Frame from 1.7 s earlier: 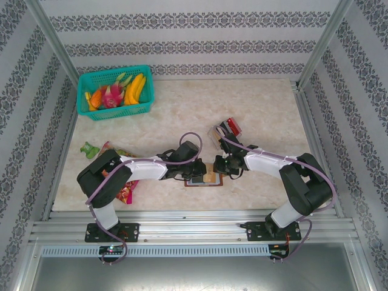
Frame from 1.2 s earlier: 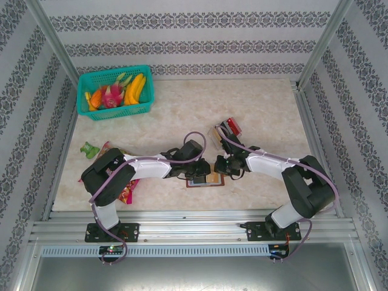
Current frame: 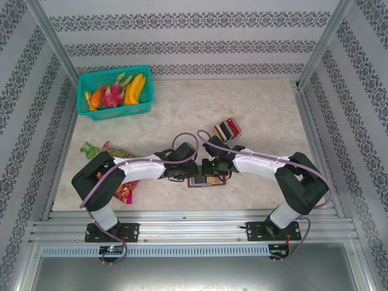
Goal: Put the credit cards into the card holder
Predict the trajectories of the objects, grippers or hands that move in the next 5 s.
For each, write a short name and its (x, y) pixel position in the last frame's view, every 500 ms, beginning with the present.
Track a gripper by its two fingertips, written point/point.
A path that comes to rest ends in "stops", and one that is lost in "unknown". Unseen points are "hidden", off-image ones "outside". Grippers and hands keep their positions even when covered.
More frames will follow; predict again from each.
robot's left gripper: (191, 173)/(195, 172) (193, 172)/(196, 171) (192, 168)/(198, 167) (184, 169)/(194, 166) (188, 173)/(198, 169) (191, 171)/(197, 169) (214, 164)/(220, 162) (217, 169)/(223, 167) (204, 158)/(209, 157) (200, 169)/(205, 169) (202, 174)/(207, 173)
robot's right gripper: (205, 173)/(206, 173) (213, 175)/(213, 175) (218, 160)/(228, 160) (221, 169)/(232, 171) (224, 177)/(229, 177) (224, 176)/(228, 177) (224, 175)/(229, 176) (229, 173)/(234, 175) (225, 172)/(230, 174) stops

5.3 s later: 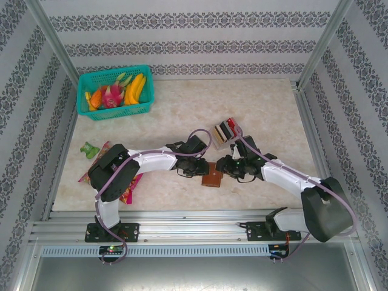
robot's right gripper: (216, 168)/(222, 171) (214, 168)/(217, 170) (225, 169)/(228, 171) (222, 171)/(224, 172) (220, 171)/(221, 172) (218, 172)/(220, 173) (222, 170)/(224, 171) (221, 173)/(223, 174) (218, 172)/(220, 173) stops

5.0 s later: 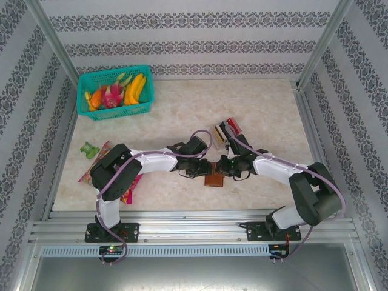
robot's left gripper: (206, 174)/(211, 174) (206, 174)/(210, 174) (206, 174)/(210, 174) (206, 174)/(210, 174) (206, 174)/(210, 174) (206, 174)/(210, 174) (206, 174)/(210, 174) (206, 174)/(210, 174) (206, 175)/(210, 174) (205, 174)/(210, 173) (167, 138)/(186, 137)
robot's right gripper: (216, 171)/(217, 171) (216, 171)/(217, 171) (216, 171)/(217, 172) (216, 169)/(218, 170) (222, 172)/(224, 172) (218, 172)/(220, 173) (217, 172)/(219, 173) (217, 174)/(218, 174) (217, 174)/(218, 174) (217, 173)/(218, 173) (258, 130)/(278, 136)

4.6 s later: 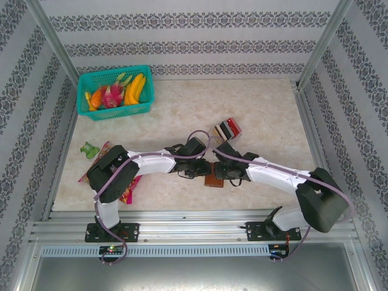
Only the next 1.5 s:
robot's left gripper: (204, 173)/(210, 173) (141, 132)/(164, 129) (109, 148)/(130, 147) (111, 140)/(132, 139)
robot's right gripper: (220, 172)/(222, 172) (262, 132)/(283, 136) (254, 131)/(274, 132) (252, 133)/(273, 134)

